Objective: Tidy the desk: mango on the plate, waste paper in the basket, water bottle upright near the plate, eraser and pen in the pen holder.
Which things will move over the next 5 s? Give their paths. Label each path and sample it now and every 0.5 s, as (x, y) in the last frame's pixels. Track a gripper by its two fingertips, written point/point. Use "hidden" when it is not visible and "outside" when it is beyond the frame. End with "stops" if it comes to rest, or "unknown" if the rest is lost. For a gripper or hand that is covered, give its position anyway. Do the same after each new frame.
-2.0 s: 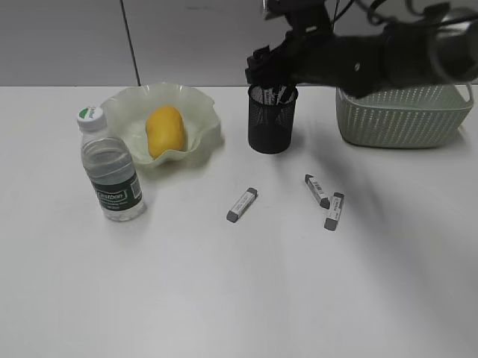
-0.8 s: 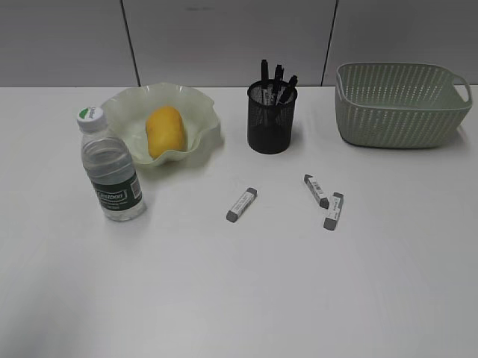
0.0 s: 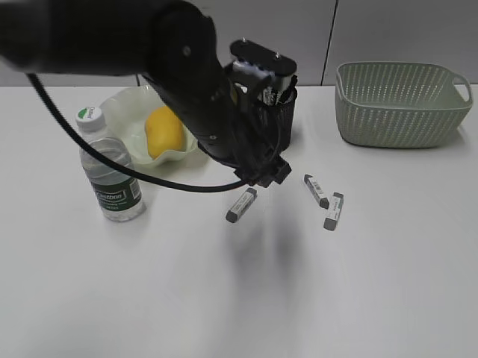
grey and white eraser: (241, 204) (241, 204) hidden (274, 37) hidden hidden hidden hidden hidden hidden hidden
robot's left gripper: (243, 162)/(267, 178) (234, 190)/(253, 206) (270, 124)/(278, 128) (270, 33)/(278, 35) (259, 51)/(282, 56) (202, 15)/(221, 20) outside outside stops
robot's right gripper: outside outside outside outside outside outside outside outside (463, 190)/outside (322, 221)/(355, 216) (322, 218)/(343, 217)

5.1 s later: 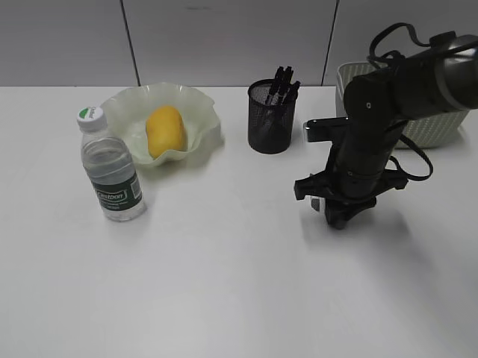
grey and white eraser: (334, 211) (299, 27) (263, 45) hidden hidden hidden hidden hidden hidden hidden hidden
robot's left gripper: outside outside outside outside outside outside (10, 92)/(26, 96) (270, 166)/(299, 182) (301, 164)/(330, 173) (304, 181)/(316, 185) (315, 175)/(315, 175)
robot's right gripper: (332, 218)/(344, 217) (299, 51)/(311, 49) (259, 61)/(269, 58) (259, 71)/(282, 63) (395, 95)/(423, 81) outside stops

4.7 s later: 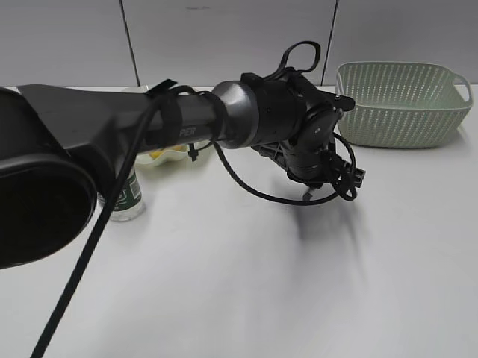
grey and white eraser: (313, 186) (309, 186) (306, 184) (304, 181) hidden hidden hidden hidden hidden hidden hidden
robot's left gripper: (313, 181)/(314, 182) (320, 159)/(320, 159) (298, 175)/(323, 184) (313, 143)/(319, 145) (279, 27)/(284, 28) (265, 69)/(271, 70) (252, 64)/(276, 67) (210, 19)/(232, 26) outside outside outside

